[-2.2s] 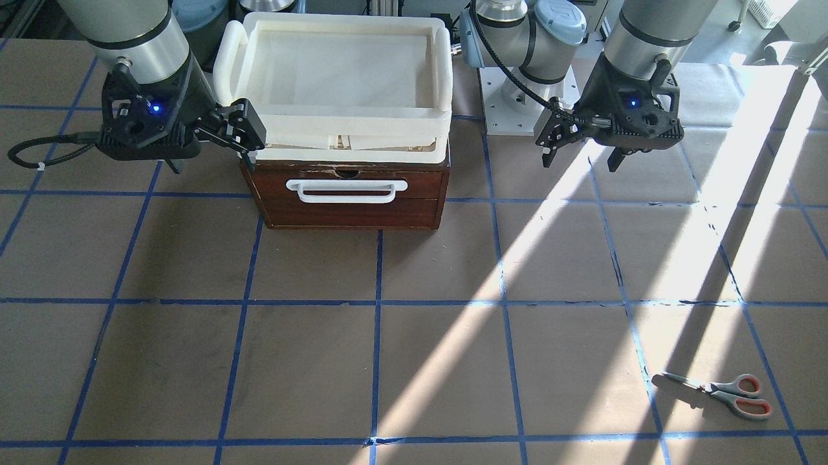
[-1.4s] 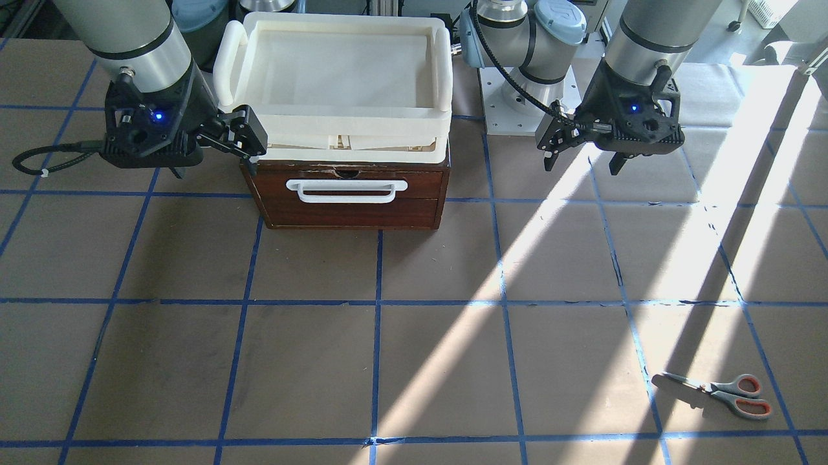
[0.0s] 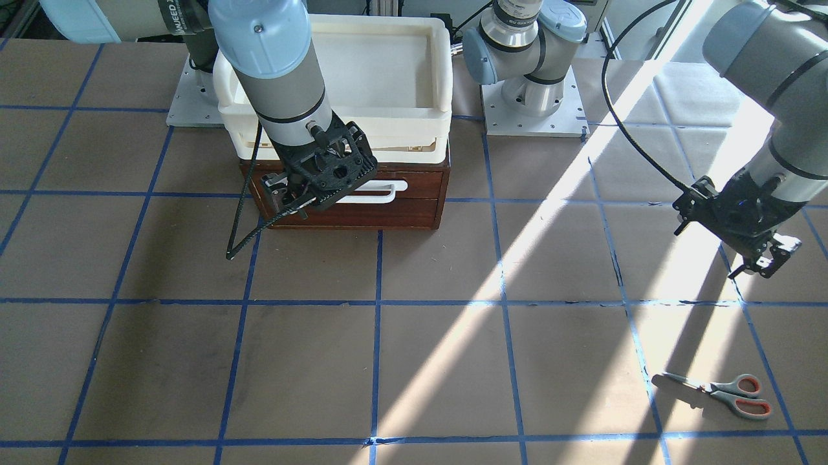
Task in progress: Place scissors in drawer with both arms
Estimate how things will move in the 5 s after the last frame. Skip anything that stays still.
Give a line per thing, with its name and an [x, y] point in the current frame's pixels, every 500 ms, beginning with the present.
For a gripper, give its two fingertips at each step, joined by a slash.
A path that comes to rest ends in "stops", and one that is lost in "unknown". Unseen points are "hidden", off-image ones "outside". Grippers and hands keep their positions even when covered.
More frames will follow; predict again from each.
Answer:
orange-handled scissors: [724, 393] [724, 393] [724, 393] [724, 393] [724, 393] [724, 393] [724, 393] [724, 393] [725, 388] [726, 382] [720, 372]
wooden drawer with white handle: [347, 158] [347, 158] [347, 158] [347, 158] [347, 158] [347, 158] [347, 158] [347, 159] [346, 171] [345, 186] [344, 200]
robot's left gripper: [728, 274]/[678, 235] [755, 319]/[716, 273] [755, 361]/[725, 312] [751, 393]/[726, 342] [744, 406]/[723, 357] [734, 413]/[716, 364] [725, 415]/[708, 369] [721, 411]/[708, 372] [720, 400]/[713, 381] [723, 397]/[718, 380] [724, 382]/[718, 365]
robot's right gripper: [353, 180]/[305, 212] [357, 187]/[333, 235] [347, 182]/[340, 233] [345, 184]/[349, 233] [349, 189]/[353, 235] [348, 187]/[352, 234] [347, 189]/[350, 232] [348, 199]/[350, 231] [350, 219]/[352, 251] [348, 241]/[350, 273] [345, 257]/[348, 289]

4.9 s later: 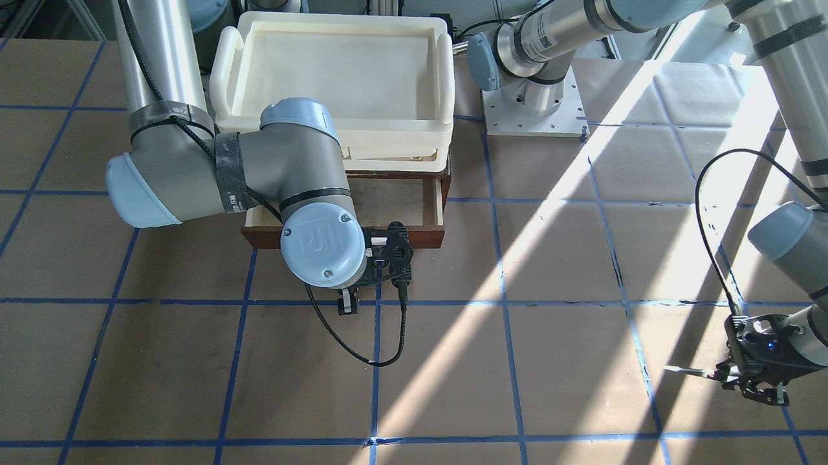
orange-handled scissors: [727, 377] [699, 358] [671, 338] [643, 319] [592, 299] [546, 281] [520, 267] [495, 252] [454, 236] [406, 220] [388, 221]
wooden drawer with white handle: [344, 198] [345, 207] [346, 217] [347, 227] [344, 232] stops
robot's left gripper: [725, 388]/[719, 370] [715, 369]/[710, 351] [689, 351]/[684, 332] [643, 332]/[638, 312] [579, 308]/[575, 289] [541, 292]/[538, 273] [522, 282]/[519, 263] [498, 266]/[495, 248] [429, 241]/[429, 224] [393, 227]/[395, 210] [383, 230]/[386, 214]
robot's right gripper: [346, 253]/[349, 285] [345, 269]/[348, 300] [348, 284]/[352, 314] [349, 292]/[353, 323] [343, 301]/[345, 332] [342, 301]/[343, 334] [339, 288]/[342, 344] [317, 244]/[307, 303] [280, 161]/[234, 207] [278, 115]/[208, 132] [275, 107]/[205, 109]

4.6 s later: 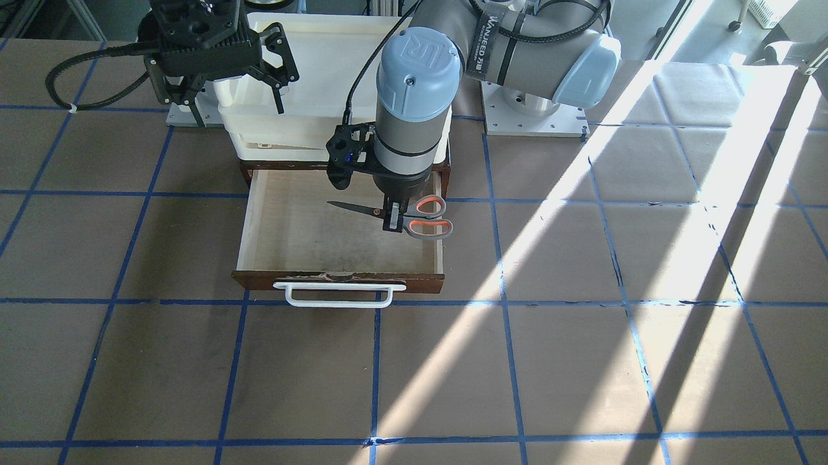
orange-handled scissors: [397, 217] [386, 223] [381, 230] [380, 238] [379, 245] stops
robot's left gripper: [391, 226]/[393, 209] [380, 231]/[382, 215] [370, 238]/[373, 222] [369, 240]/[373, 222] [372, 239]/[376, 196] [405, 222]/[386, 179] [494, 208]/[442, 175] [571, 188]/[508, 170] [623, 177]/[557, 173] [608, 181]/[545, 176] [600, 176]/[538, 171]
robot's right gripper: [278, 112]/[207, 125] [268, 110]/[198, 110] [222, 128]/[151, 121] [249, 129]/[178, 126] stops

